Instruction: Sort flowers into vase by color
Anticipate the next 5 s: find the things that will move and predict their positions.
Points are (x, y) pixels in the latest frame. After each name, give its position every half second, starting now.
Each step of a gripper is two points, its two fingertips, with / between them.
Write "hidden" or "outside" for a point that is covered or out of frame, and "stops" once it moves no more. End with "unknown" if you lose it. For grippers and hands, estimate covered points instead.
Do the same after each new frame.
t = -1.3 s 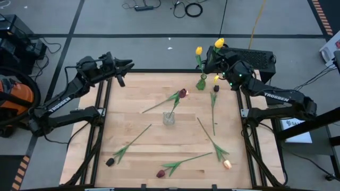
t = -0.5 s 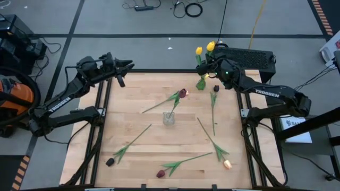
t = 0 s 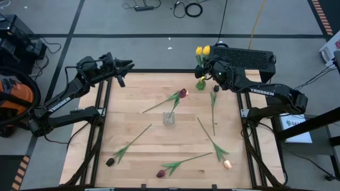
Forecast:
robot's left gripper: (132, 61)/(134, 65) (132, 61)/(134, 65) (132, 61)/(134, 64) (133, 63)/(135, 66) (143, 85)/(145, 88) (136, 109)/(137, 110) (129, 122)/(130, 123) (128, 131)/(131, 135) (126, 140)/(129, 144) (121, 146)/(124, 151) (120, 151)/(123, 155)
robot's right gripper: (203, 58)/(204, 58) (202, 59)/(204, 58) (206, 57)/(212, 55) (214, 77)/(218, 77) (212, 84)/(215, 83) (211, 86)/(214, 85) (210, 90)/(213, 88) (210, 91)/(213, 90) (210, 91)/(213, 90) (210, 91)/(213, 90) (213, 96)/(215, 94)

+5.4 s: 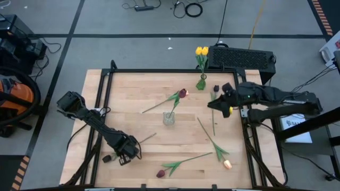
black tulip: (126, 150) (127, 150) (128, 150) (128, 151) (134, 143) (140, 136) (144, 133) (147, 131) (148, 131) (147, 131) (148, 128)
dark red tulip: (176, 103) (176, 103) (176, 103) (176, 103) (176, 103) (176, 103) (176, 103) (177, 104) (178, 105) (180, 111) (181, 116)
robot's left gripper: (121, 152)/(121, 152) (120, 152)/(120, 152) (112, 157)/(112, 157) (124, 153)/(124, 153) (130, 143)/(130, 143) (138, 137)/(138, 137) (142, 134)/(142, 134) (146, 131)/(146, 131) (149, 127)/(149, 129) (146, 122)/(145, 125) (133, 102)/(132, 106)
robot's right gripper: (207, 106)/(208, 105) (187, 125)/(187, 125) (168, 146)/(168, 146) (155, 150)/(155, 150) (150, 140)/(150, 140) (146, 133)/(146, 130) (147, 127)/(147, 123) (147, 123)/(147, 123) (147, 123)/(147, 123) (147, 124)/(147, 124) (145, 126)/(145, 126)

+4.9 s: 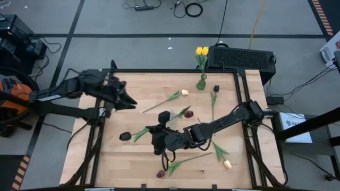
black tulip: (147, 131) (153, 117) (160, 104) (162, 97) (159, 98) (156, 99) (188, 87) (203, 92) (196, 95) (187, 97) (180, 100)
dark red tulip: (181, 116) hidden hidden hidden hidden (173, 123) stops
clear glass vase: (171, 118) (173, 120) (176, 121) stops
robot's left gripper: (136, 104)/(135, 107) (128, 102)/(127, 107) (134, 102)/(132, 106) (138, 99)/(137, 104) (141, 94)/(139, 99) (147, 93)/(146, 98) (138, 91)/(137, 96) (130, 92)/(129, 97) (132, 94)/(131, 99) (133, 96)/(132, 101) (134, 93)/(133, 97)
robot's right gripper: (146, 126)/(146, 126) (148, 113)/(148, 113) (151, 100)/(151, 100) (152, 94)/(152, 94) (150, 98)/(150, 98) (148, 97)/(148, 97) (181, 79)/(181, 79) (196, 96)/(196, 96) (190, 96)/(190, 96) (176, 102)/(176, 102) (175, 102)/(175, 102)

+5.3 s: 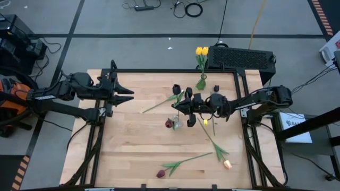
robot's left gripper: (134, 93)/(133, 97) (134, 93)/(133, 98) (134, 93)/(133, 98) (134, 93)/(133, 98) (134, 93)/(133, 98) (135, 88)/(135, 92) (141, 79)/(142, 83) (146, 80)/(148, 83) (156, 92)/(158, 94) (160, 101)/(161, 104) (159, 104)/(159, 104)
robot's right gripper: (172, 105)/(172, 105) (171, 107)/(171, 107) (171, 111)/(171, 107) (176, 114)/(176, 109) (184, 116)/(184, 112) (191, 117)/(192, 114) (201, 118)/(204, 117) (202, 113)/(206, 113) (206, 111)/(210, 110) (204, 101)/(208, 100) (202, 99)/(205, 99)

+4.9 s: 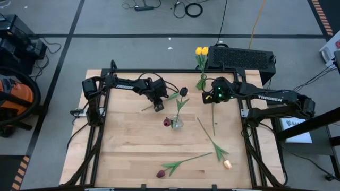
pale peach tulip: (167, 99) (161, 85) (162, 62) (163, 38) (165, 42) (166, 45) (167, 47) (167, 48) (167, 50) (193, 53) (219, 57)
robot's left gripper: (159, 103)/(160, 105) (154, 90)/(154, 90) (152, 56)/(152, 56) (163, 52)/(163, 52) (164, 55)/(164, 55) (165, 58)/(165, 58) (166, 60)/(166, 60) (166, 61)/(166, 61) (167, 62)/(167, 64) (158, 49)/(158, 52) (154, 47)/(155, 50)
robot's right gripper: (203, 100)/(206, 100) (201, 98)/(204, 98) (198, 89)/(200, 88) (194, 61)/(195, 59) (174, 51)/(175, 47) (166, 52)/(168, 47) (165, 49)/(166, 44) (165, 48)/(165, 48) (165, 50)/(165, 50) (186, 48)/(186, 47) (215, 57)/(216, 57)

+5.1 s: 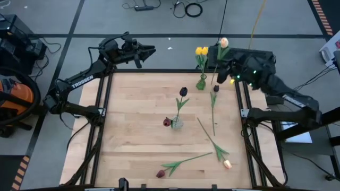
pale peach tulip: (219, 59) (214, 62) (209, 64) (207, 67) (205, 69) (202, 72) (202, 70) (202, 69) stops
robot's left gripper: (154, 47)/(155, 50) (154, 47)/(155, 50) (154, 47)/(155, 50) (154, 47)/(155, 50) (154, 48)/(155, 51) (154, 48)/(155, 51) (154, 50)/(155, 53) (154, 50)/(155, 53) (155, 50)/(155, 53) (155, 52)/(156, 55) (151, 54)/(152, 58)
robot's right gripper: (216, 60)/(216, 59) (213, 59)/(214, 59) (209, 62)/(209, 61) (203, 68)/(204, 67) (202, 69)/(203, 68) (201, 70)/(206, 67) (210, 69)/(216, 66) (222, 81)/(228, 80) (217, 95)/(223, 95) (212, 100)/(218, 100) (209, 103)/(215, 102)

